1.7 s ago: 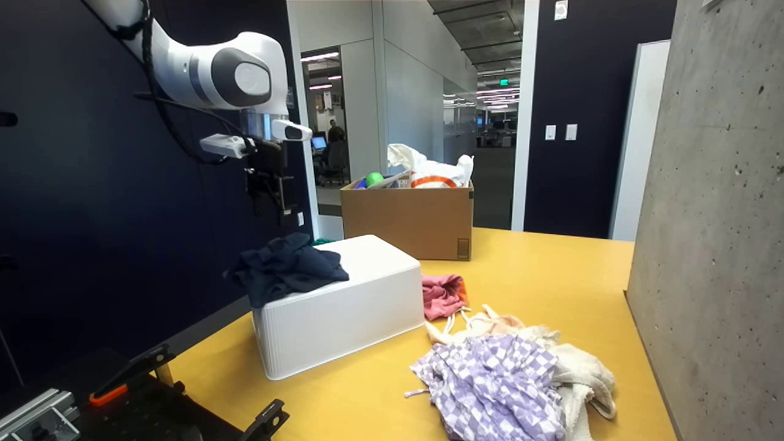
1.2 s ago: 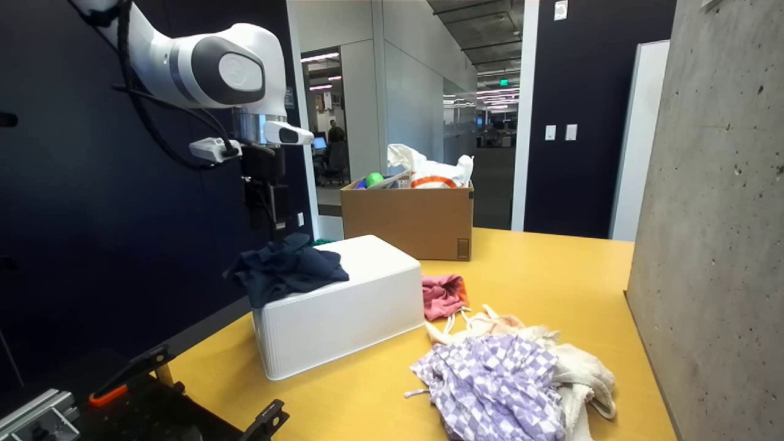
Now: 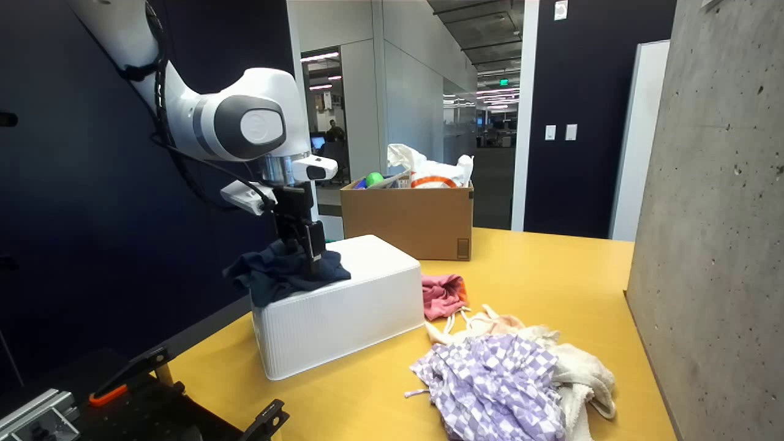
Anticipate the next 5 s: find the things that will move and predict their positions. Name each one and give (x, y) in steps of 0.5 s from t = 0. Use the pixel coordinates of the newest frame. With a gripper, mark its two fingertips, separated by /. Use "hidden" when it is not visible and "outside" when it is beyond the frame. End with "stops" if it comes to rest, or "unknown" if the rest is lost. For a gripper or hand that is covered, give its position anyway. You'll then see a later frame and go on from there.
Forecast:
dark navy cloth: (284, 271) (288, 271) (292, 271) (285, 266) (281, 264) (340, 260) (409, 256) (407, 266) (376, 265) (350, 253) (355, 267)
gripper: (315, 269)/(294, 258) (310, 267)/(302, 263) (315, 258)/(312, 257) (272, 237)/(270, 236) (269, 225)/(267, 224) (357, 194)/(355, 194) (420, 160)/(417, 161) (407, 170)/(405, 171) (337, 169)/(335, 169) (310, 170)/(304, 172) (322, 170)/(305, 176)

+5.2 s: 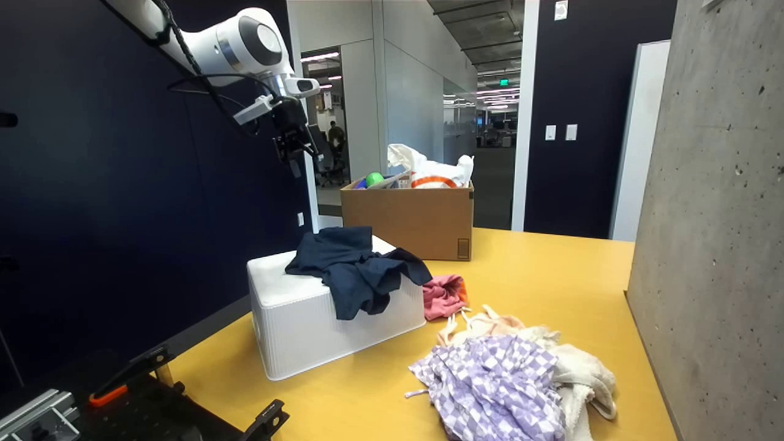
gripper: (322, 171)/(301, 176) (344, 199)/(317, 190) (356, 237)/(325, 219) (356, 257)/(325, 239) (366, 257)/(335, 241) (366, 257)/(336, 243) (355, 256)/(340, 249) (354, 251)/(353, 250) (386, 235)/(385, 234) (393, 208)/(392, 207) (318, 185)/(317, 184)

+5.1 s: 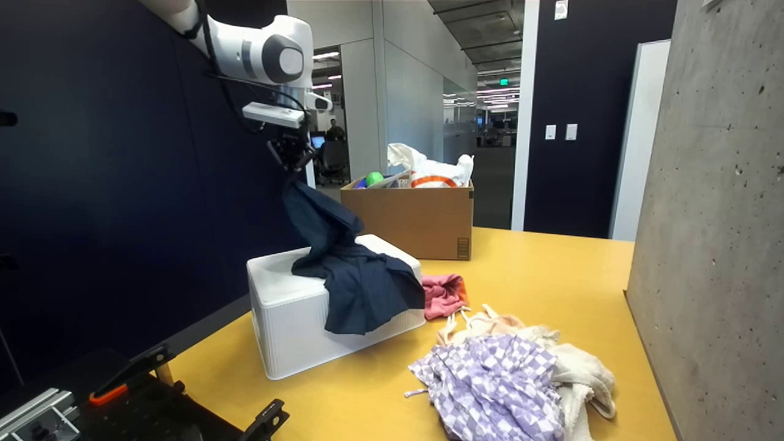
dark navy cloth: (355, 265) (339, 264) (333, 266) (319, 270) (318, 277) (321, 283) stops
gripper: (296, 181)/(294, 180) (247, 180)/(245, 180) (215, 194)/(214, 194) (194, 202)/(193, 201) (206, 202)/(189, 197) (270, 193)/(237, 181) (339, 193)/(309, 180) (371, 224)/(351, 206) (377, 253)/(365, 229) (382, 272)/(370, 248) (382, 273)/(374, 256)

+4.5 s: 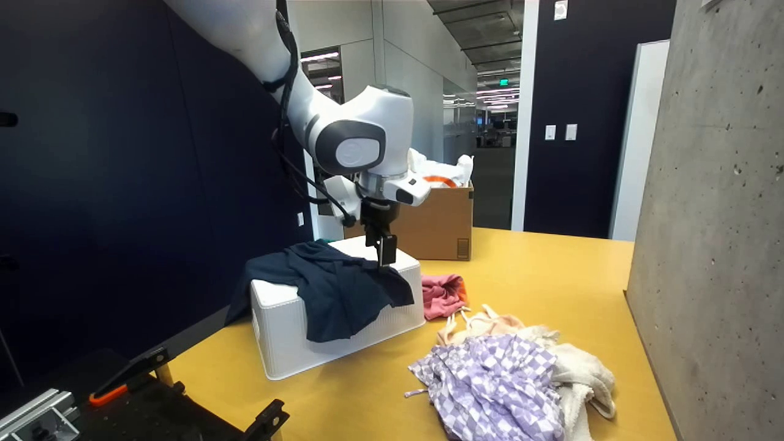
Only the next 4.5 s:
dark navy cloth: (321, 283) (321, 282) (321, 282) (325, 280) (338, 273) (344, 271) (343, 269) (337, 278) stops
gripper: (382, 272)/(370, 247) (382, 273)/(373, 255) (376, 266)/(374, 261) (380, 250)/(379, 249) (393, 219)/(393, 218) (405, 218)/(404, 217) (395, 207)/(394, 207) (399, 200)/(393, 197) (399, 184)/(380, 177) (361, 163)/(342, 156)

